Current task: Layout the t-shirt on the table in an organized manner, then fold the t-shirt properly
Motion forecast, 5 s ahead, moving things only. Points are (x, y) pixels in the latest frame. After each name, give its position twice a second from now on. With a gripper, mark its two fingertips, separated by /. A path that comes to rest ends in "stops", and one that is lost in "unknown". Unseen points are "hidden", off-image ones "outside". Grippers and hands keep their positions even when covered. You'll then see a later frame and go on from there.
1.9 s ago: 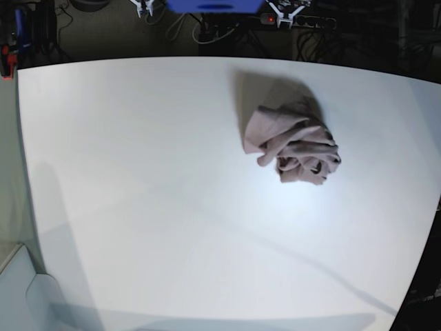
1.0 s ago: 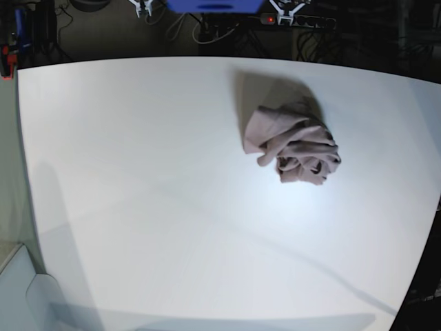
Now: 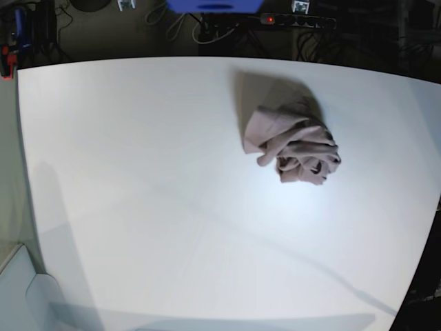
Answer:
mauve t-shirt: (292, 143) (292, 143) (292, 143) (292, 143) (292, 143) (292, 143) (292, 143) (292, 143) (292, 144) (241, 167) (143, 189)
robot's left gripper: outside (309, 15)/(309, 15) (335, 40)/(335, 40) (333, 41)/(333, 41) (356, 53)/(356, 53) (354, 65)/(354, 65) (377, 69)/(377, 69) (397, 72)/(379, 78) (398, 71)/(381, 76) (398, 71)/(381, 77) (399, 75)/(382, 81)
robot's right gripper: outside (118, 11)/(117, 11) (110, 40)/(109, 40) (114, 86)/(112, 86) (185, 107)/(183, 108) (237, 101)/(228, 106) (270, 111)/(251, 123) (271, 109)/(253, 121) (265, 118)/(255, 125) (169, 220)/(168, 220) (124, 228)/(123, 228)

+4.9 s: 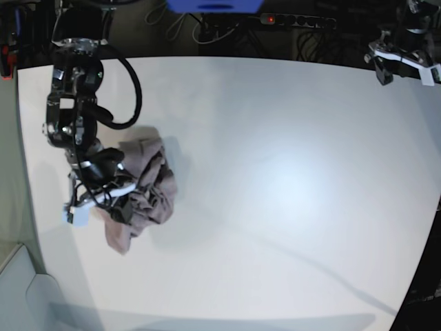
mauve t-shirt: (138, 190) (165, 188) (204, 192) (226, 195) (223, 195) (220, 195) (219, 195) (219, 195) (217, 193) (189, 180) (182, 172)
robot's left gripper: (400, 76)/(382, 82) (399, 74)/(382, 79) (408, 59)/(390, 65) (408, 65)/(391, 71) (406, 72)/(389, 78) (408, 74)/(390, 80) (407, 73)/(390, 80) (407, 74)/(390, 80) (406, 73)/(389, 79) (406, 93)/(390, 100) (381, 145)/(365, 151)
robot's right gripper: (128, 221)/(127, 220) (197, 235)/(195, 236) (157, 324)/(156, 323) (132, 278)/(131, 277) (139, 249)/(121, 242) (259, 197)/(239, 199) (247, 197)/(227, 198) (245, 185)/(241, 186) (186, 252)/(185, 252) (39, 202)/(39, 201) (41, 157)/(41, 156)

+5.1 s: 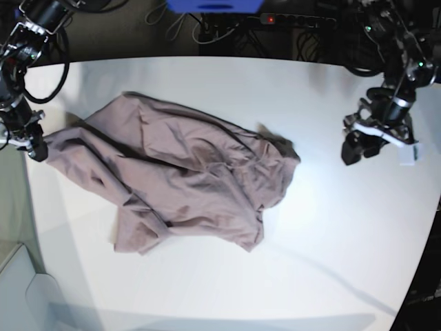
mauve t-shirt: (182, 171) (182, 171) (182, 171) (184, 170) (192, 158) (201, 147) (206, 143) stops
robot's left gripper: (365, 155)/(348, 160) (316, 150)/(298, 155) (293, 158)/(274, 160) (285, 158)/(283, 158) (306, 147)/(305, 147) (337, 104)/(335, 104) (340, 98)/(324, 99) (349, 135)/(335, 132) (315, 118)/(315, 118) (317, 120)/(317, 120) (319, 120)/(319, 120)
robot's right gripper: (43, 160)/(43, 158) (46, 160)/(41, 148) (46, 161)/(41, 148) (45, 160)/(41, 148) (51, 164)/(46, 152) (51, 164)/(46, 152) (62, 175)/(54, 164) (75, 175)/(66, 165) (117, 199)/(103, 196) (162, 218)/(139, 218) (207, 209)/(182, 219)

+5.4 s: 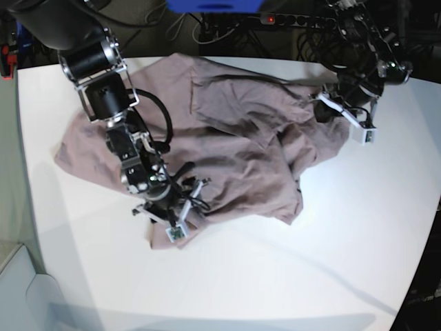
mauve t-shirt: (206, 143) (196, 148) (187, 153) stops
robot's left gripper: (319, 120)/(319, 120) (320, 121)/(320, 121) (320, 121)/(320, 121) (323, 138)/(322, 138) (312, 169)/(311, 169) (311, 144)/(310, 144) (340, 130)/(340, 130) (345, 129)/(345, 129) (353, 130)/(352, 130) (358, 127)/(352, 127) (358, 127)/(352, 126)
robot's right gripper: (198, 211)/(180, 218) (129, 263)/(128, 262) (77, 239)/(76, 239) (66, 227)/(50, 215) (125, 208)/(109, 202) (126, 166)/(125, 166) (108, 149)/(108, 149) (89, 159)/(89, 159) (188, 124)/(181, 126) (195, 124)/(177, 128) (200, 118)/(199, 119)

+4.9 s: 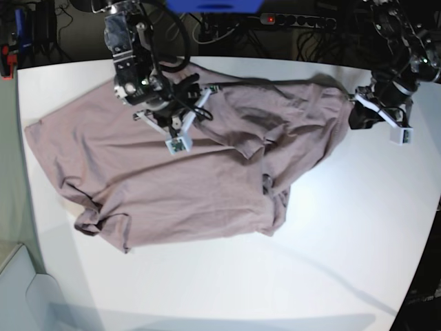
mauve t-shirt: (184, 152) (184, 150) (185, 148) (185, 147) (186, 146) stops
robot's left gripper: (358, 127)/(352, 127) (358, 126)/(351, 125) (360, 139)/(354, 138) (356, 139)/(349, 139) (364, 141)/(341, 141) (365, 141)/(340, 141) (364, 141)/(339, 142) (361, 144)/(336, 143) stops
robot's right gripper: (201, 118)/(190, 121) (205, 127)/(203, 127) (255, 44)/(254, 45) (242, 48)/(241, 49) (243, 40)/(231, 50) (228, 50)/(224, 53) (228, 57)/(225, 61) (241, 79)/(238, 82) (244, 103)/(241, 107) (248, 123)/(245, 126) (249, 139)/(234, 150)

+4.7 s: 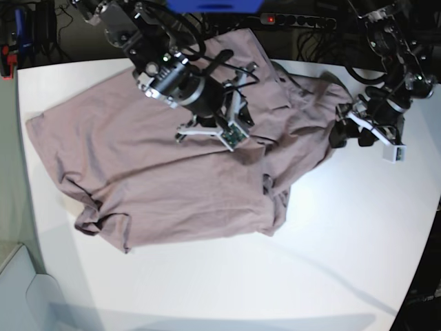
mauve t-shirt: (187, 143) (187, 143) (187, 143) (187, 143) (187, 144) (192, 149) (195, 156) (194, 162) (194, 165) (195, 165) (195, 161)
robot's left gripper: (358, 145)/(333, 145) (358, 145)/(333, 144) (361, 152)/(336, 152) (337, 204)/(312, 203) (293, 199)/(270, 200) (281, 200)/(279, 200) (311, 255)/(309, 254) (308, 252)/(299, 247) (321, 221)/(300, 206) (299, 157)/(299, 157) (343, 126)/(343, 125)
robot's right gripper: (250, 124)/(246, 128) (251, 141)/(220, 163) (193, 159)/(163, 169) (179, 151)/(162, 156) (178, 148)/(160, 154) (177, 148)/(160, 154) (175, 148)/(158, 154) (175, 148)/(158, 154) (175, 148)/(158, 153) (173, 148)/(157, 153) (170, 147)/(153, 153)

